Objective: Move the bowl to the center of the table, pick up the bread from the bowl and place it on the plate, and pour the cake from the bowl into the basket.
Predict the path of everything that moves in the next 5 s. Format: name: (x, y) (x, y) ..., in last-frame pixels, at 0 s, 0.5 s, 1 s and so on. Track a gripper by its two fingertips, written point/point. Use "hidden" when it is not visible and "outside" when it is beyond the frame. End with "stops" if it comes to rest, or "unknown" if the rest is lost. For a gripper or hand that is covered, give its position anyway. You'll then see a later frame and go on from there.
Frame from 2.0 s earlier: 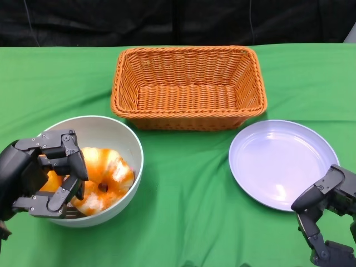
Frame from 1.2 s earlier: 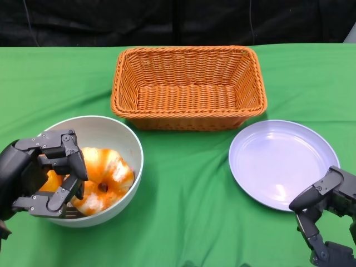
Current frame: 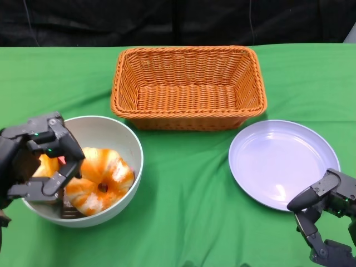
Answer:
pale gray bowl: (80, 171) (80, 171) (80, 171) (80, 171) (80, 171) (84, 172) (105, 173) (130, 180) (151, 184) (170, 185) (171, 185)
ring-shaped bread: (99, 181) (99, 181) (99, 181) (99, 181) (99, 181) (103, 181) (123, 185) (147, 191) (168, 194) (185, 196) (188, 197)
ring-shaped bread: (41, 171) (41, 171) (41, 171) (41, 171) (41, 171) (44, 171) (64, 170) (90, 182) (112, 187) (132, 186) (132, 187)
salmon pink cake slice: (72, 162) (72, 162) (72, 162) (72, 162) (72, 162) (76, 162) (93, 161) (114, 169) (132, 173) (150, 172) (152, 174)
chocolate cake slice: (72, 199) (72, 199) (72, 199) (72, 199) (72, 199) (75, 199) (91, 200) (117, 209) (138, 214) (153, 214) (155, 214)
left black robot gripper: (79, 162)/(84, 158) (66, 132)/(69, 121) (29, 104)/(24, 75) (28, 111)/(22, 101) (26, 119)/(19, 127) (30, 122)/(27, 138) (50, 113)/(62, 130) (65, 119)/(83, 141) (82, 124)/(102, 147) (88, 118)/(115, 145) (91, 122)/(106, 136)
right black robot gripper: (294, 211)/(287, 207) (291, 210)/(284, 206) (288, 208)/(281, 204) (284, 207)/(278, 203) (281, 206)/(274, 202) (278, 206)/(272, 202) (276, 205)/(270, 201) (274, 205)/(268, 201) stops

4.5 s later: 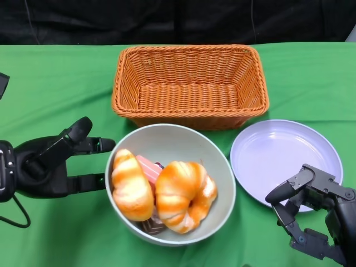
left black robot gripper: (88, 118)/(115, 145) (91, 122)/(106, 136) (94, 125)/(96, 127) (96, 126)/(94, 121) (91, 127)/(93, 100) (66, 128)/(76, 121) (57, 130)/(69, 130) (59, 132)/(69, 131) (60, 134)/(70, 133) stops
right black robot gripper: (273, 204)/(266, 200) (273, 204)/(266, 200) (274, 204)/(267, 200) (275, 204)/(267, 200) (274, 207)/(265, 201) (277, 213)/(267, 177) (258, 211)/(245, 163) (225, 204)/(209, 155) (192, 197)/(172, 147) (189, 196)/(167, 156) (185, 195)/(160, 161)

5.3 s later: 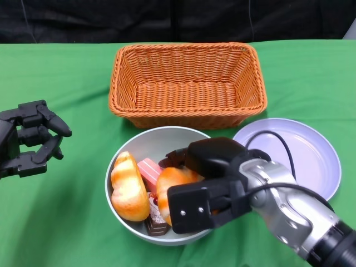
ring-shaped bread: (189, 197) (184, 178) (217, 175) (250, 173) (267, 168) (284, 164) (281, 166) (273, 169) stops
right black robot gripper: (184, 197)/(159, 164) (173, 183)/(157, 141) (207, 179)/(196, 135) (240, 176)/(234, 130) (257, 168)/(256, 129) (273, 161)/(279, 128) (278, 164)/(285, 130) (281, 170)/(286, 133) (241, 180)/(243, 111) (198, 209)/(176, 141) (183, 217)/(154, 164)

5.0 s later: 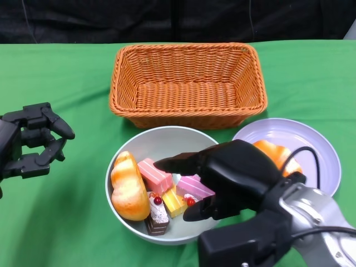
pale gray bowl: (172, 186) (172, 186) (172, 186) (172, 186) (166, 184) (166, 184) (169, 185) (169, 184) (161, 180) (167, 183) (167, 183)
ring-shaped bread: (131, 187) (131, 187) (131, 187) (131, 187) (125, 189) (127, 189) (130, 188) (133, 186) (139, 185) (143, 178) (144, 174)
left black robot gripper: (66, 139)/(75, 137) (67, 138)/(76, 136) (70, 141)/(76, 139) (74, 144)/(75, 139) (72, 140)/(77, 138) (65, 139)/(74, 138) (64, 139)/(73, 138) (63, 140)/(71, 138) stops
right black robot gripper: (183, 217)/(154, 164) (176, 215)/(142, 162) (165, 220)/(125, 166) (152, 222)/(108, 170) (142, 222)/(94, 175) (145, 223)/(96, 178) (143, 216)/(102, 176) (144, 208)/(109, 173) (151, 200)/(118, 169) (153, 192)/(130, 161) (155, 185)/(134, 157)

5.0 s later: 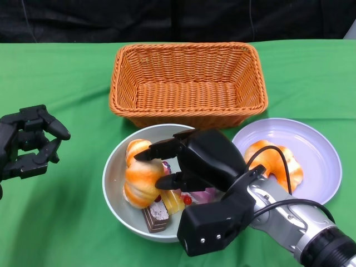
pale gray bowl: (167, 183) (167, 183) (167, 183) (167, 183) (167, 183) (167, 183) (167, 183) (160, 179) (163, 175) (166, 175) (166, 175)
chocolate cake slice: (156, 212) (156, 212) (156, 212) (156, 212) (156, 212) (156, 212) (156, 212) (154, 209) (159, 206) stops
left black robot gripper: (61, 140)/(70, 138) (60, 139)/(69, 137) (60, 139)/(69, 137) (61, 139)/(68, 137) (62, 140)/(68, 137) (62, 140)/(68, 138) (64, 140)/(69, 137) (66, 140)/(71, 137) stops
right black robot gripper: (155, 185)/(134, 157) (158, 177)/(140, 157) (170, 179)/(153, 168) (181, 190)/(156, 171) (185, 206)/(147, 166) (181, 210)/(137, 162) (179, 212)/(132, 171) (169, 208)/(121, 174) (162, 201)/(115, 170) (160, 199)/(118, 169) (159, 199)/(123, 174)

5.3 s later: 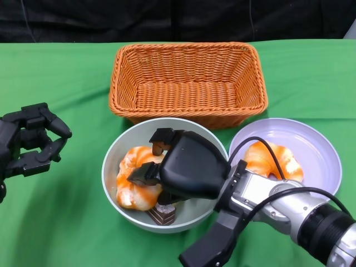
ring-shaped bread: (142, 178) (144, 164) (160, 157) (187, 156) (227, 154) (270, 142) (303, 136) (305, 137) (294, 145) (295, 148) (303, 144)
left black robot gripper: (66, 138)/(71, 136) (66, 138)/(72, 136) (67, 138)/(72, 136) (66, 138)/(72, 136) (65, 138)/(72, 136) (60, 137)/(68, 135) stops
right black robot gripper: (157, 201)/(127, 179) (160, 190)/(133, 163) (179, 185)/(155, 152) (208, 186)/(188, 151) (245, 186)/(231, 150) (281, 174)/(274, 141) (309, 166)/(304, 135) (311, 163)/(305, 134) (301, 167)/(294, 139) (301, 172)/(294, 138) (307, 171)/(303, 125)

